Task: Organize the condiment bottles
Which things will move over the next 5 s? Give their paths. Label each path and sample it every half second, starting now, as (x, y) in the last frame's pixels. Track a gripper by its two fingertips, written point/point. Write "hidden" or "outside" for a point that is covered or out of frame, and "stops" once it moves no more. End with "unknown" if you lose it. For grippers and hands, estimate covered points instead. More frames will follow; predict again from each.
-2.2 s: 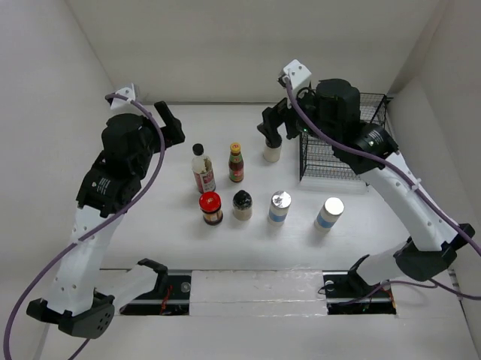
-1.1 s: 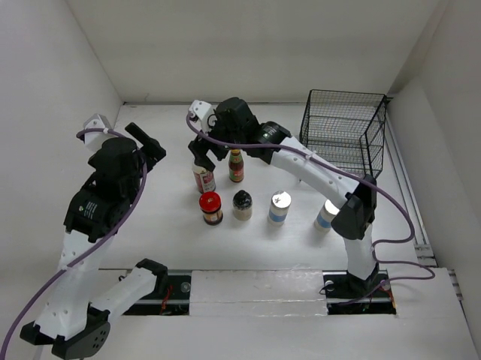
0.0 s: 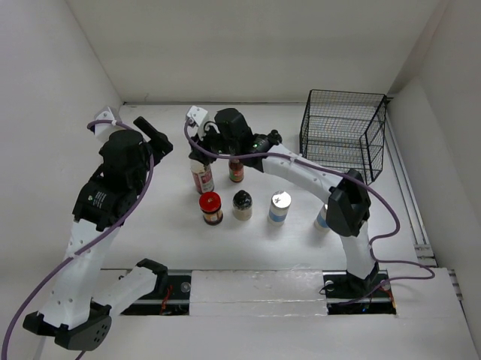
tall clear bottle with red label: (201, 169) (231, 85) (306, 73) (336, 80) (336, 94) (324, 112) stops
yellow-capped sauce bottle: (236, 164) (236, 164) (236, 164) (236, 164) (236, 164) (236, 164) (236, 164) (236, 164) (236, 162) (263, 122) (330, 83)
robot's left gripper: (143, 150)/(164, 135) (144, 148)/(165, 133) (147, 143)/(168, 129) (153, 140)/(174, 126) (157, 137)/(178, 124) (161, 136)/(181, 123) (164, 139)/(185, 125) (165, 139)/(184, 126) (162, 138)/(182, 125) (164, 138)/(184, 126) (171, 137)/(191, 125)
robot's right gripper: (190, 155)/(194, 147) (231, 61)/(239, 55) (316, 28)/(326, 26) (339, 40)/(349, 38) (335, 62)/(344, 61) (323, 89)/(332, 88) (321, 82)/(338, 78) (233, 156)/(248, 138) (226, 159)/(238, 145) (234, 142)/(241, 135) (360, 26)/(376, 21)

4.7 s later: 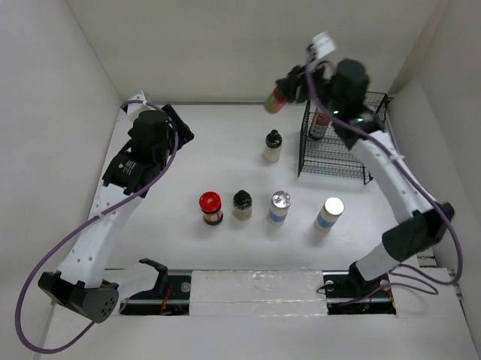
yellow-capped sauce bottle: (283, 93) (367, 76) (367, 82) (366, 87) (358, 92) (351, 98) (342, 120) (340, 125) stops
robot's left gripper: (167, 139)/(187, 126) (174, 137)/(193, 125) (177, 136)/(196, 125) (179, 136)/(198, 125) (180, 136)/(199, 125) (180, 135)/(199, 125) (181, 137)/(200, 127) (183, 136)/(198, 127) (185, 136)/(196, 130) stops
robot's right gripper: (276, 80)/(287, 74) (376, 34)/(390, 32) (367, 60)/(378, 59) (364, 62)/(375, 61) (355, 66)/(365, 64) (348, 74)/(358, 73) (338, 109)/(351, 109) (348, 83)/(348, 83) (274, 124)/(286, 118) (263, 135)/(274, 129) (270, 135)/(274, 133)

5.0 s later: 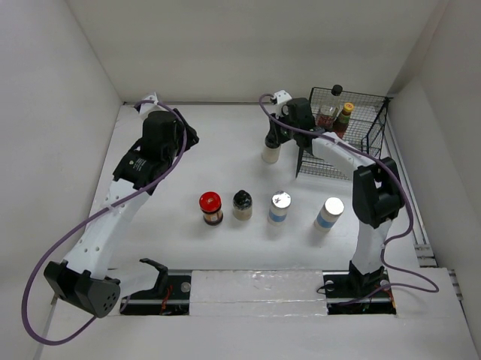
black-capped jar of white powder: (271, 148) (300, 89) (362, 87) (370, 100) (361, 118) (356, 129) (356, 131) (356, 131) (356, 131) hidden (356, 131)
silver-lidded blue-label shaker: (279, 208) (279, 208) (279, 208) (279, 208) (279, 208) (279, 208) (279, 208) (279, 208) (278, 207) (308, 144) (327, 123)
robot's right gripper: (270, 135)/(274, 133) (309, 75)/(316, 72) (385, 54)/(394, 54) (379, 81)/(387, 82) (374, 95)/(381, 96) (356, 113)/(365, 113) (359, 98)/(364, 98) (281, 200)/(300, 184) (273, 208)/(287, 195) (294, 146)/(311, 138) (325, 113)/(342, 110)

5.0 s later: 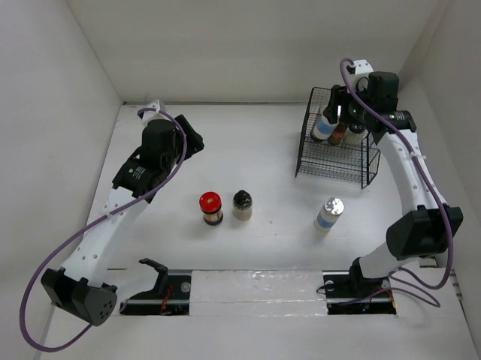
silver-lidded blue-label shaker: (328, 123) (326, 124) (319, 141) stops
silver-lidded blue-label shaker: (328, 214) (328, 214) (328, 214) (328, 214) (329, 213) (330, 210) (348, 146) (355, 126) (349, 129) (338, 144) (338, 144)
robot's right gripper: (325, 113)/(342, 110) (324, 112)/(341, 108) (313, 131)/(329, 128) (323, 130)/(350, 125) (320, 208)/(347, 203) (324, 209)/(342, 207) (351, 136)/(372, 136) (354, 112)/(373, 113) (348, 112)/(365, 113) (333, 135)/(352, 136) (339, 122)/(342, 122)

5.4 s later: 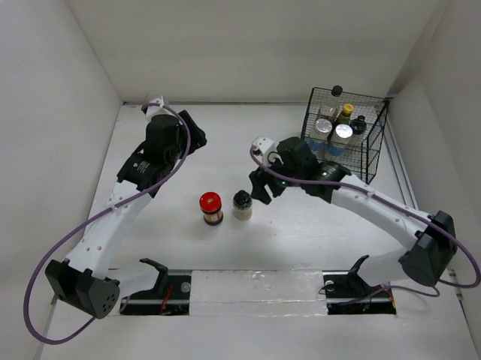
black-capped jar of beige powder: (242, 205) (242, 205) (258, 175) (309, 141) (323, 145) (321, 156) (320, 159) hidden (320, 159) stops
red-lidded sauce jar: (211, 209) (211, 209) (211, 209) (211, 209) (211, 209) (211, 209) (211, 209) (211, 209) (211, 209) (212, 209) (223, 191)
robot's left gripper: (185, 141)/(203, 132) (180, 141)/(198, 132) (179, 142)/(197, 133) (183, 142)/(201, 134) (184, 143)/(202, 134) (184, 142)/(202, 134) (184, 141)/(202, 133) (176, 129)/(199, 117) (164, 135)/(191, 120) (160, 138)/(188, 122) (164, 137)/(192, 123)
robot's right gripper: (252, 195)/(263, 181) (235, 199)/(241, 191) (248, 179)/(253, 174) (323, 116)/(331, 114) (326, 135)/(333, 133) (320, 142)/(326, 141) (308, 144)/(330, 138) (254, 165)/(272, 145) (224, 211)/(231, 187) (207, 218)/(212, 195) (211, 206)/(217, 189)

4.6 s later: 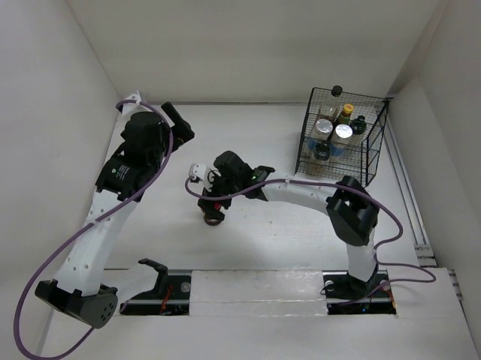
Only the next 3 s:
red-lidded sauce jar: (213, 209) (226, 185) (337, 133) (352, 151) (352, 159) stops
robot's left gripper: (161, 140)/(188, 124) (172, 135)/(201, 122) (226, 134)/(257, 135) (231, 133)/(261, 135) (231, 137)/(261, 140) (229, 138)/(258, 139) (223, 128)/(254, 127)
robot's right gripper: (206, 218)/(210, 197) (219, 188)/(227, 171) (330, 127)/(352, 122) (345, 142)/(366, 142) (343, 152)/(363, 153) (337, 155)/(362, 157) (354, 119)/(386, 120)

